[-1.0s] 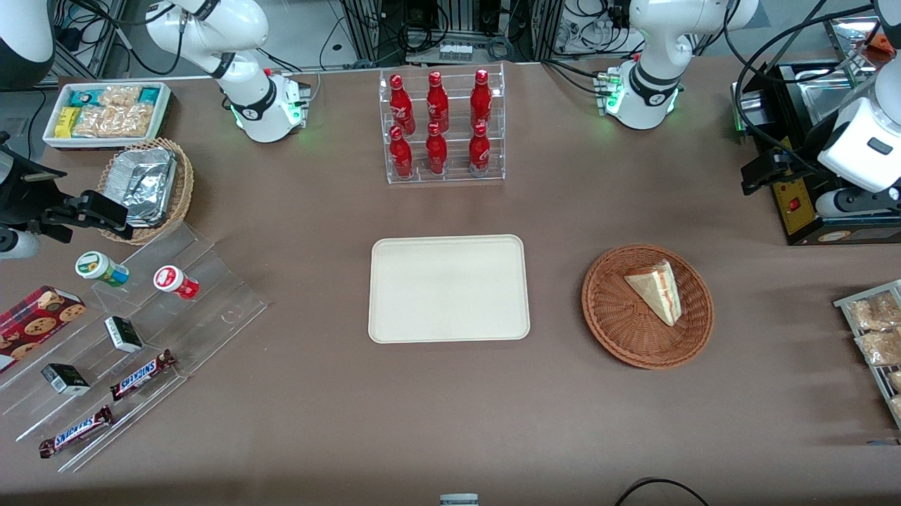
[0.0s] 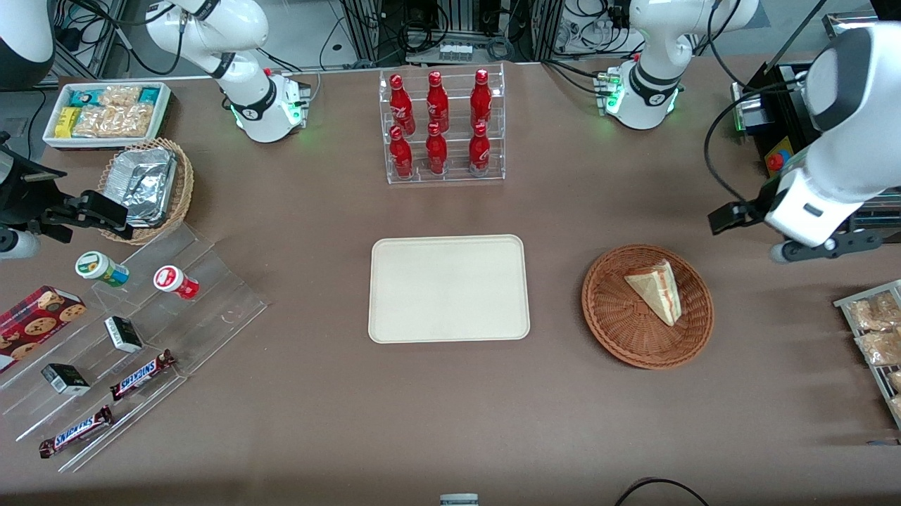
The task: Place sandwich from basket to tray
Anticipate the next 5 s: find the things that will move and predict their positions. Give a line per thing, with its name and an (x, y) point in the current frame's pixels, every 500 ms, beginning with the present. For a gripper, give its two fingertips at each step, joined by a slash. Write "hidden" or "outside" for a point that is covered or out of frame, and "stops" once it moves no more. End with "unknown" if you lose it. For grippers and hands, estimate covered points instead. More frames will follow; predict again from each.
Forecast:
triangular sandwich: (656, 291) (656, 291) (656, 291) (656, 291) (656, 291) (656, 291) (654, 292) (651, 294) (613, 288) (568, 282) (527, 293)
gripper: (715, 230)/(766, 221) (691, 250)/(735, 239) (668, 269)/(707, 257) (665, 280)/(697, 261) (648, 284)/(681, 266) (641, 288)/(671, 272) (649, 284)/(660, 278) (651, 281)/(657, 279) (633, 276)/(640, 276) (570, 256)/(577, 258) (512, 268)/(519, 270)

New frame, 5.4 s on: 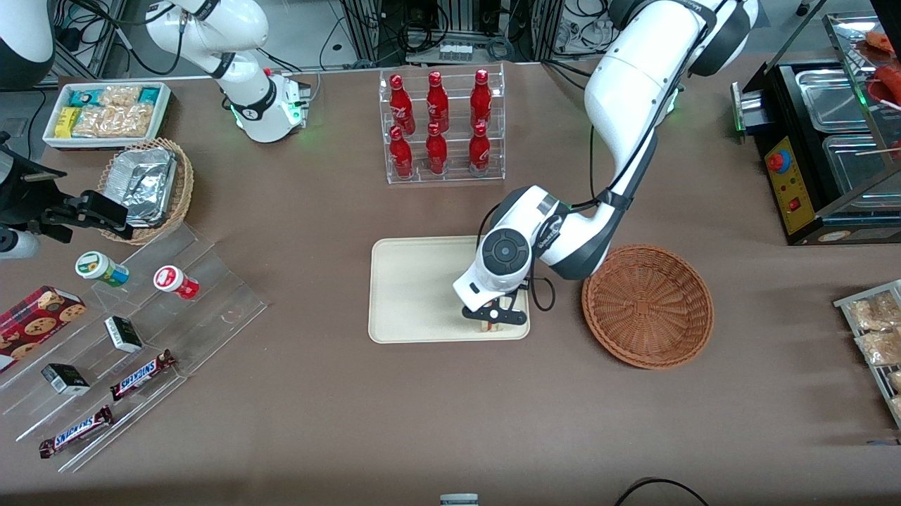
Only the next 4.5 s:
gripper: (493, 285)/(500, 286) (490, 290)/(496, 290) (482, 288)/(492, 289) (469, 288)/(504, 290) (468, 296)/(508, 298) (490, 300)/(533, 299) (533, 298)/(581, 293) (651, 284)/(704, 273) (743, 247)/(801, 236) (757, 204)/(814, 195)

